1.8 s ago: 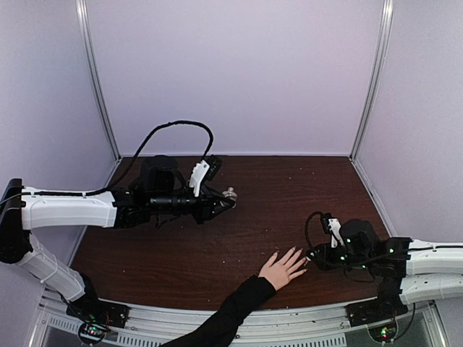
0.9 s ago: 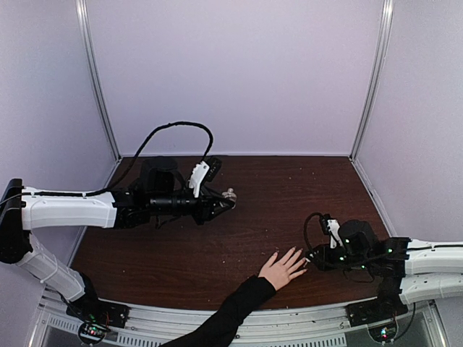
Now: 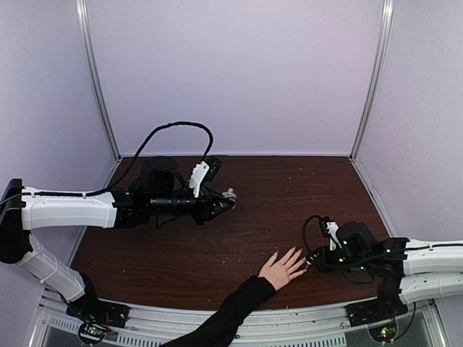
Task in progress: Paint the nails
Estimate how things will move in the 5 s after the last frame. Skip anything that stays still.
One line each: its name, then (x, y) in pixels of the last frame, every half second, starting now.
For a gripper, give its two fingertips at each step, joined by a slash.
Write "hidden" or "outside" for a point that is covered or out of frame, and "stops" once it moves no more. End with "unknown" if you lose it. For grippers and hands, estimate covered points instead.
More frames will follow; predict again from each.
white cap with brush: (310, 259) (310, 259) (309, 260) (311, 261) (313, 261) (310, 257) (310, 257) (311, 258) (312, 259) (315, 261) (315, 249)
robot's right gripper: (307, 258)/(310, 258) (307, 258)/(310, 258) (306, 259)/(309, 259) (308, 261)/(311, 260) (311, 260)/(315, 260) (308, 255)/(311, 254) (306, 258)/(309, 257) (307, 260)/(310, 260) (308, 259)/(312, 258) (311, 260)/(315, 260) (313, 250)/(316, 249)

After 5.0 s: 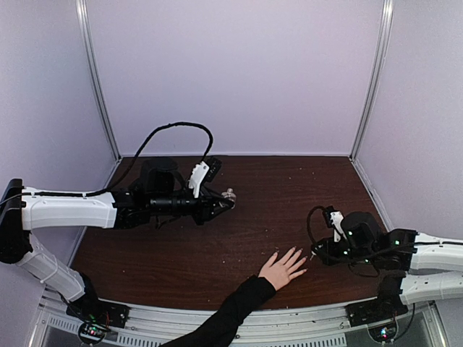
glass nail polish bottle: (227, 198) (224, 195) (227, 207) (237, 225) (243, 233) stops
white cap with brush: (315, 249) (308, 219) (297, 209) (278, 201) (262, 202) (253, 214) (253, 214) (253, 213) (253, 215) (252, 217) (250, 218)
robot's left gripper: (228, 200)/(232, 204) (224, 198)/(228, 202) (227, 208)/(229, 212) (240, 228)/(240, 234) (247, 235)/(246, 243) stops
robot's right gripper: (313, 248)/(316, 247) (306, 217)/(309, 216) (293, 211)/(295, 209) (274, 198)/(275, 195) (255, 205)/(255, 201) (249, 217)/(248, 212) (249, 217)/(248, 212) (249, 215)/(248, 211) (248, 217)/(248, 212) (247, 220)/(247, 215) (246, 221)/(245, 216)

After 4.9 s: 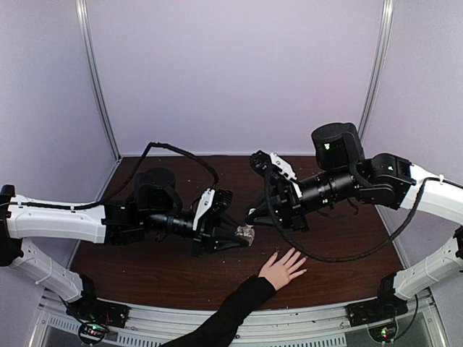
glass nail polish bottle: (245, 235) (245, 232) (243, 230) (240, 225) (236, 216) (238, 214) (240, 212) (243, 218) (246, 225) (249, 233) (245, 223)
white cap with brush: (250, 218) (248, 218) (245, 217) (242, 212) (238, 204) (240, 202) (241, 200) (244, 205) (248, 211) (252, 218) (246, 208)
robot's left gripper: (248, 235)/(247, 243) (249, 231)/(249, 239) (248, 229)/(248, 237) (243, 223)/(244, 230) (238, 212)/(241, 219) (240, 207)/(243, 213) (244, 208)/(245, 216) (249, 221)/(248, 229) (255, 233)/(252, 241) (256, 233)/(253, 241) (250, 221)/(249, 229)
robot's right gripper: (246, 221)/(245, 216) (243, 223)/(243, 218) (241, 222)/(241, 217) (237, 217)/(238, 213) (233, 206)/(235, 202) (230, 209)/(236, 198) (243, 221)/(248, 202) (256, 228)/(251, 207) (252, 231)/(246, 216) (248, 222)/(246, 216) (242, 212)/(241, 207)

